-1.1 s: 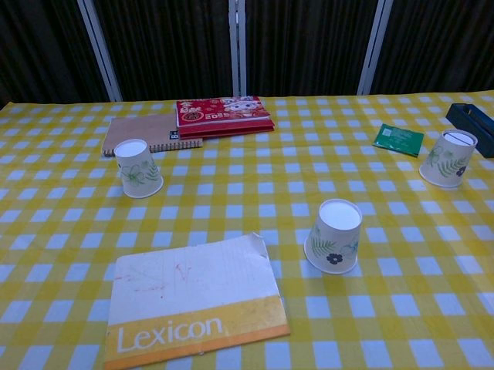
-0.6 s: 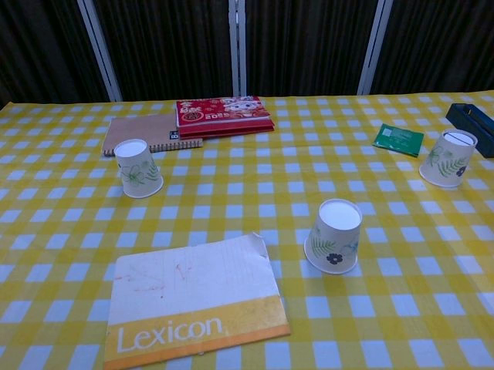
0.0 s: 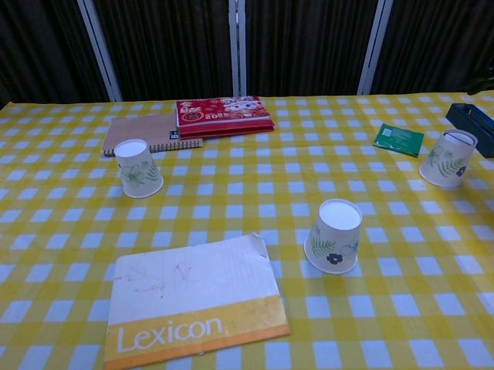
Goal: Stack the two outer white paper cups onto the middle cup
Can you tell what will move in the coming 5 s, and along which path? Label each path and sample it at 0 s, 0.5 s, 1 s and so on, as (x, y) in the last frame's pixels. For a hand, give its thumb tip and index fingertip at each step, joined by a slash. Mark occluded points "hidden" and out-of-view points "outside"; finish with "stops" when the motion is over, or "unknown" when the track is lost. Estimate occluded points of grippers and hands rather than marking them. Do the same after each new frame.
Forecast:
white paper cup with black line: (448, 159) (448, 159) (448, 159) (432, 151) (407, 137) (349, 145) (332, 169) (346, 193) (347, 193) (342, 211) (340, 223)
right hand: (492, 127)/(465, 89) (452, 140)/(429, 99) (447, 149)/(425, 118) (435, 142)/(413, 119) (411, 126)/(389, 109) (356, 138)/(323, 119) (338, 166)/(300, 146) (348, 191)/(311, 173) (355, 190)/(310, 166) (368, 199)/(303, 156) (387, 196)/(307, 135)

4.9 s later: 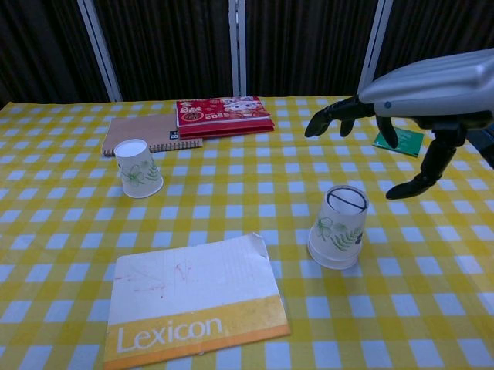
white floral paper cup: (138, 168) (138, 168) (138, 168) (138, 168) (138, 168) (142, 161) (182, 128) (292, 124) (341, 159) (348, 179) (341, 216)
left hand: outside outside (52, 132)/(96, 48) (103, 156)/(147, 92) (127, 168)/(163, 126) (132, 158)/(154, 132) (168, 125)/(192, 92) (279, 122)/(320, 89) (333, 157)/(376, 130) (339, 173)/(392, 142) (310, 177)/(400, 111)

